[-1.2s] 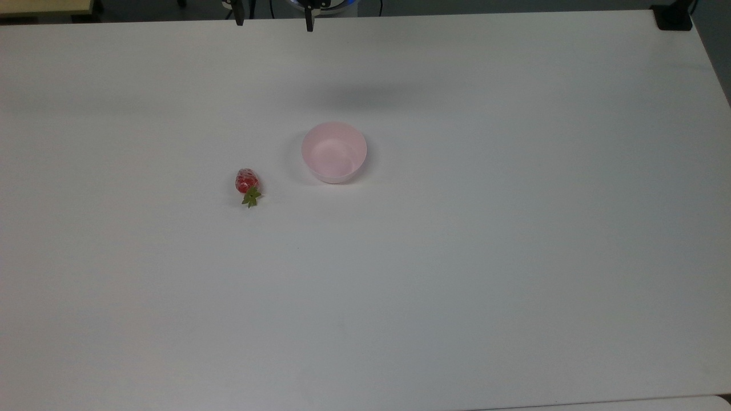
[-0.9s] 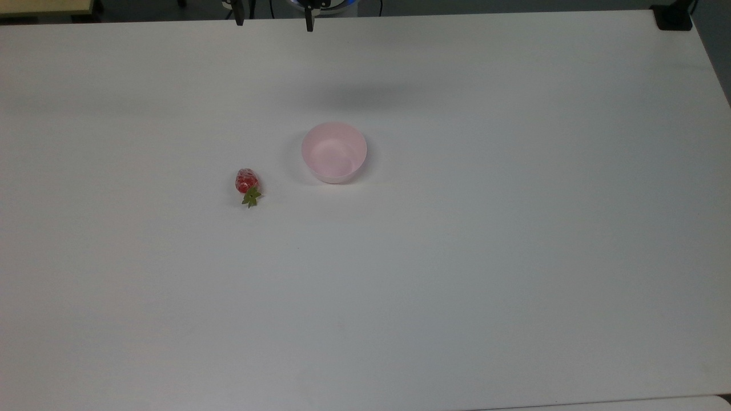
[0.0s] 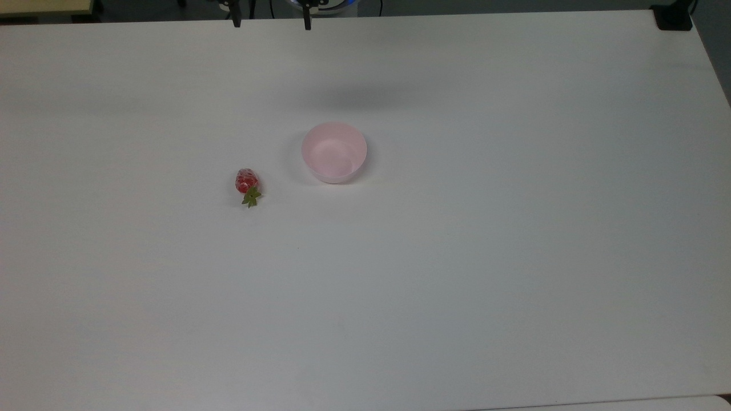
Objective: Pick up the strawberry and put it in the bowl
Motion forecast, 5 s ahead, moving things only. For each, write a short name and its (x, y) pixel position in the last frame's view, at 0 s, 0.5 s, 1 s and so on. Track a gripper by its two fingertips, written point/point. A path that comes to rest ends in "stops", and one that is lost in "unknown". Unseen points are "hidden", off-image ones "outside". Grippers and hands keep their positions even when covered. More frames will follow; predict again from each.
red strawberry with green leaves: (248, 186) (248, 186) (248, 186) (248, 186) (248, 186) (249, 187) (262, 166) (300, 145) (330, 142) (338, 152) (338, 158)
black two-finger gripper: (238, 26)/(307, 29) (209, 52)/(277, 42) (199, 127)/(259, 117) (202, 162)/(258, 155) (215, 180)/(263, 177) (231, 186)/(263, 185) (250, 167)/(275, 166) (288, 145)/(313, 143) (315, 142)/(343, 139) (303, 120)/(350, 121) (269, 68)/(333, 72)

